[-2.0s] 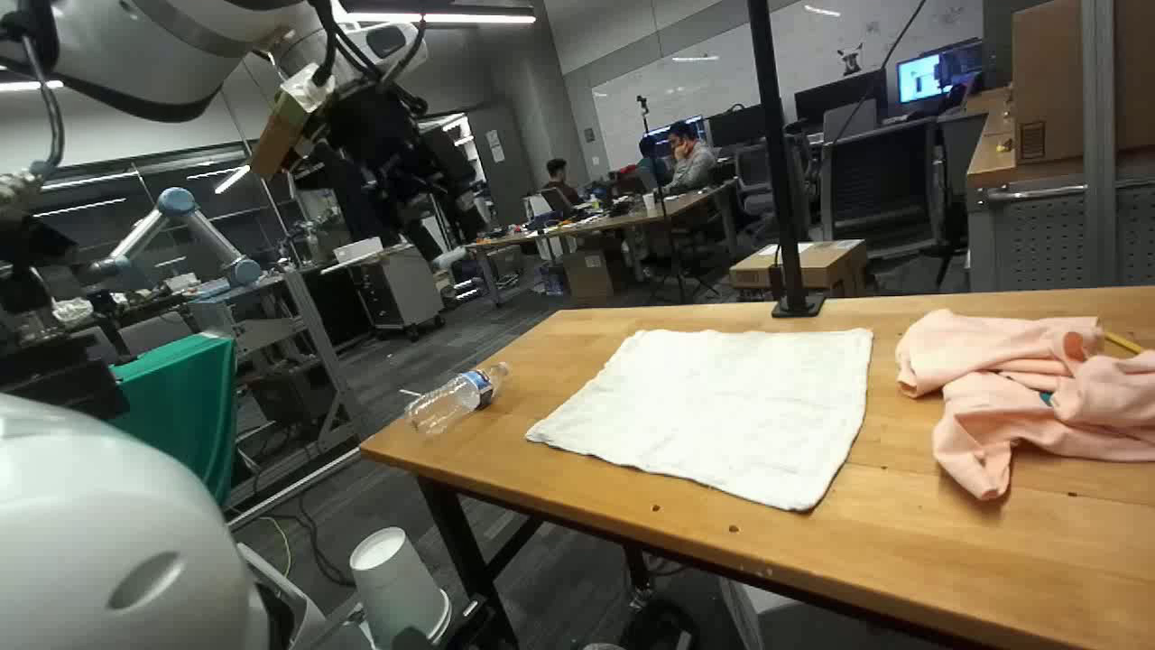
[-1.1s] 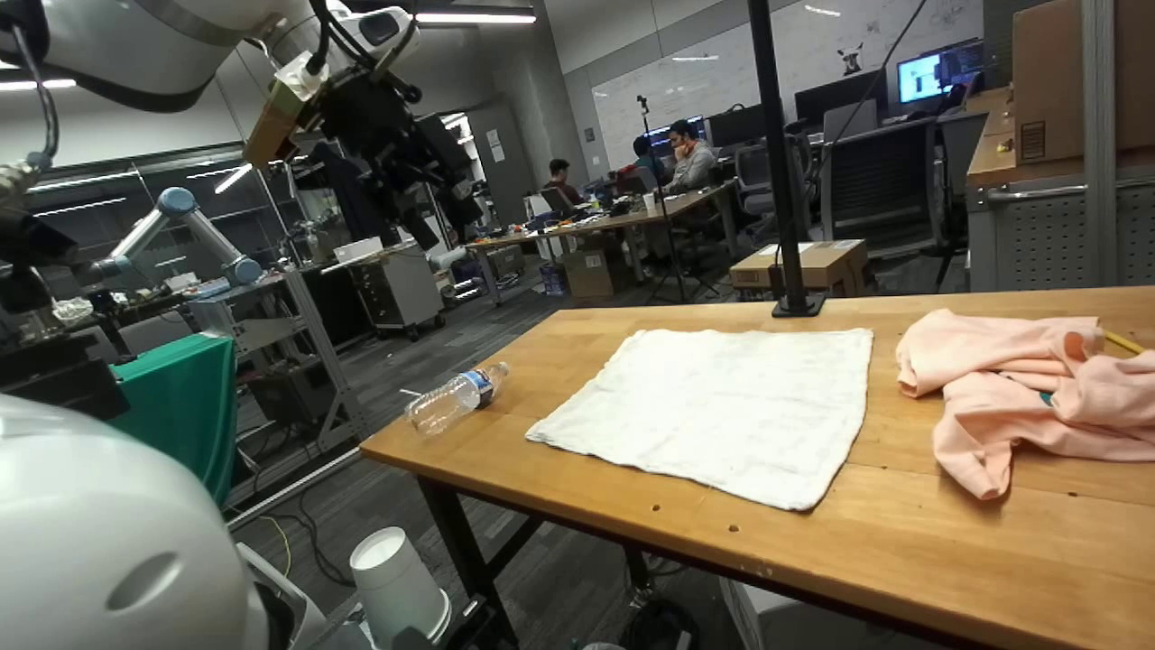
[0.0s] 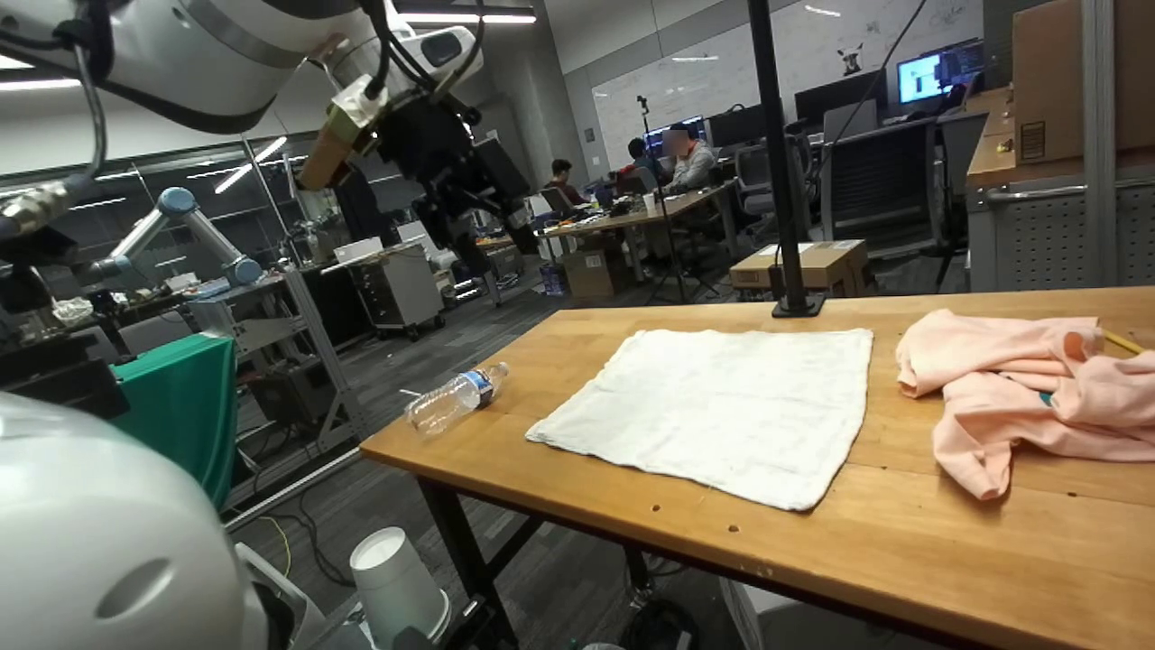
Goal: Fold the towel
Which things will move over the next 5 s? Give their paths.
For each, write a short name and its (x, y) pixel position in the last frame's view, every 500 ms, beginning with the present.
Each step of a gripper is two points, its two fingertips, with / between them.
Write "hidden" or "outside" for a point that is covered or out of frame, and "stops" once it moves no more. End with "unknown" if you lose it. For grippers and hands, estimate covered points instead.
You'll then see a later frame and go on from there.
white towel: (718, 410) (718, 410) (718, 410) (718, 410) (718, 410) (718, 410) (718, 410) (716, 408) (707, 396) (701, 364) (694, 339)
gripper: (532, 247)/(487, 270) (597, 299)/(548, 312) (668, 325)/(615, 331) (715, 335)/(661, 334) (750, 327)/(691, 328) (803, 372)/(739, 363) (807, 453)/(746, 429) (780, 488)/(728, 454) (743, 474)/(723, 459) (728, 406)/(723, 405) (685, 289)/(679, 291)

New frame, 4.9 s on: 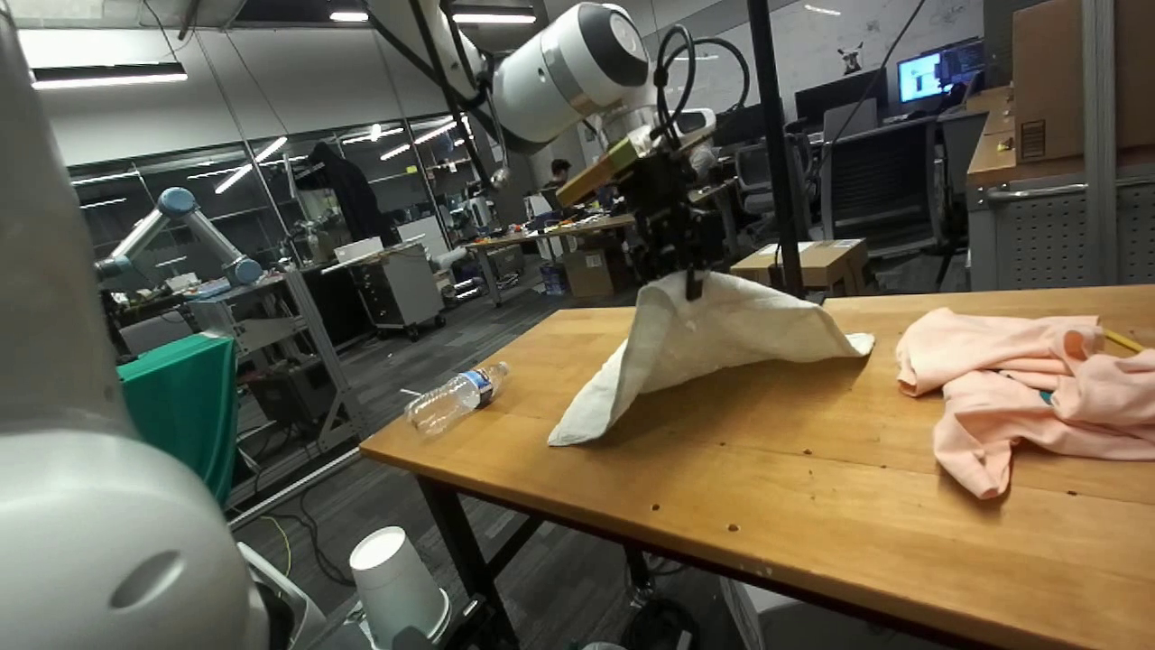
white towel: (697, 339) (689, 339) (681, 339) (673, 340) (673, 346) stops
gripper: (700, 305)/(694, 307) (671, 285)/(666, 287) (665, 273)/(661, 275) (644, 268)/(640, 269) (627, 254)/(611, 257) (650, 216)/(614, 223) (707, 192)/(668, 197) (763, 234)/(719, 240) (816, 314)/(764, 312) (847, 297)/(791, 294) (813, 251)/(763, 253)

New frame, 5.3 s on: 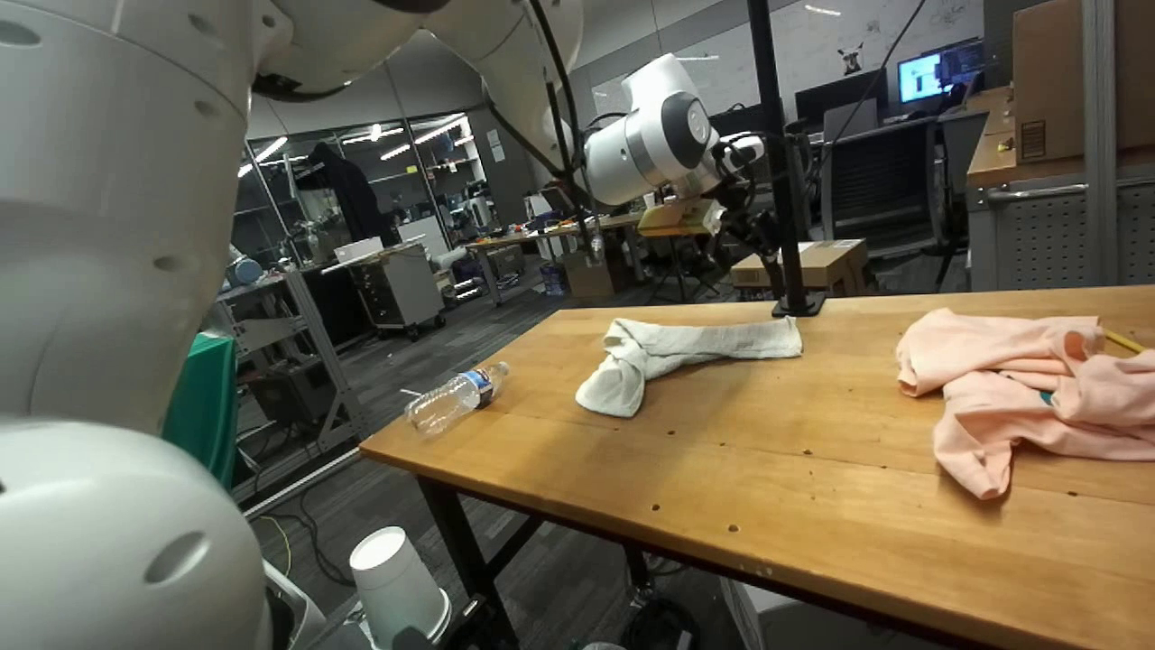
white towel: (673, 354) (673, 354) (673, 354) (672, 354) (671, 354) (664, 351) (647, 344) (628, 346) (608, 368) (600, 379) (596, 379)
gripper: (773, 272)/(729, 271) (775, 304)/(731, 302) (787, 322)/(740, 321) (774, 342)/(728, 341) (759, 344)/(735, 344) (737, 326)/(733, 326) (684, 287)/(681, 288) (615, 284)/(613, 286) (580, 348)/(578, 350) (569, 395)/(567, 396) (573, 389)/(558, 393)

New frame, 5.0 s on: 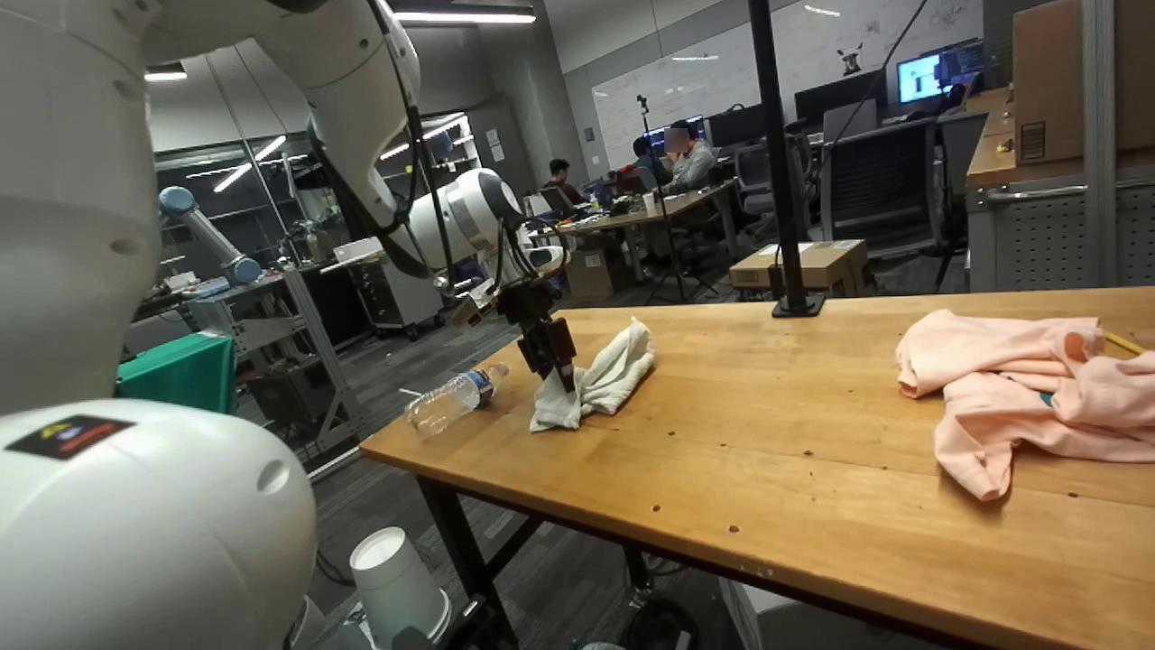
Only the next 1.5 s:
gripper: (573, 389)/(558, 393) (578, 299)/(556, 308) (560, 237)/(542, 246) (553, 238)/(536, 246)

